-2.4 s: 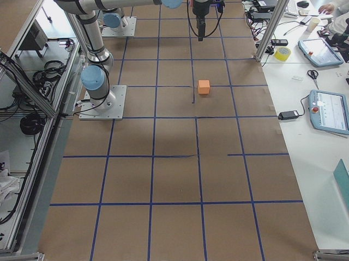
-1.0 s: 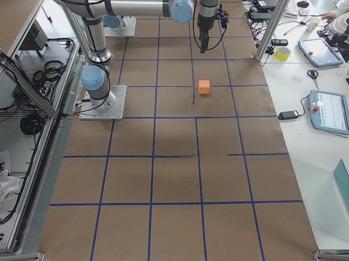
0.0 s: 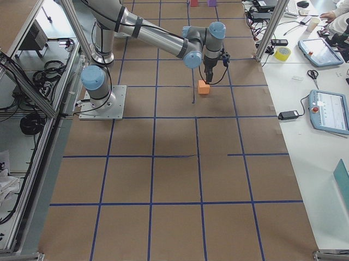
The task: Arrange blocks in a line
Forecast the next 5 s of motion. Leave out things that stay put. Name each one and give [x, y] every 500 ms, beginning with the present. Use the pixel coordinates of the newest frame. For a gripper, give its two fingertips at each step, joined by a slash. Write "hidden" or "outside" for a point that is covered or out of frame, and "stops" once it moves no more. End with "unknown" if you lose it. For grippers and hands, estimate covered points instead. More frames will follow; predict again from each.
orange block: [203, 87] [203, 87] [203, 87] [203, 87] [203, 78] [202, 65] [201, 51] stops
robot's left gripper: outside outside outside outside outside outside outside outside outside outside outside/[197, 4]
robot's right gripper: [206, 73]/[207, 84] [206, 78]/[207, 88] [205, 80]/[206, 91] [207, 84]/[208, 91] [211, 74]/[212, 80] [210, 54]/[210, 59] [205, 48]/[205, 52] [204, 49]/[205, 54] [203, 49]/[204, 55] [206, 42]/[208, 50] [208, 42]/[210, 52]

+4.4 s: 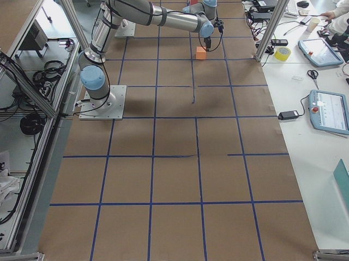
orange block: [201, 53] [201, 53] [201, 53] [201, 53] [201, 53] [201, 53] [201, 53] [203, 45] [207, 30] [212, 18] hidden
robot's left gripper: outside outside/[196, 1] [202, 18]/[202, 26] [207, 37]/[206, 45] [205, 43]/[205, 52] [203, 46]/[202, 55] [200, 48]/[200, 55] [201, 46]/[201, 51] [206, 26]/[208, 30] [208, 3]/[210, 6] outside
robot's right gripper: [206, 43]/[207, 51] [209, 42]/[210, 52] [205, 34]/[209, 45] [205, 34]/[208, 45] [202, 33]/[204, 44] [199, 33]/[202, 44] stops

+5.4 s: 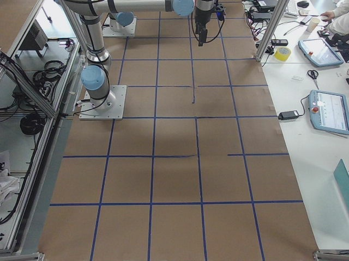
robot's left gripper: outside outside outside outside/[204, 1] outside/[203, 2] outside/[203, 3] [203, 0]/[203, 3] outside/[204, 2] outside outside outside

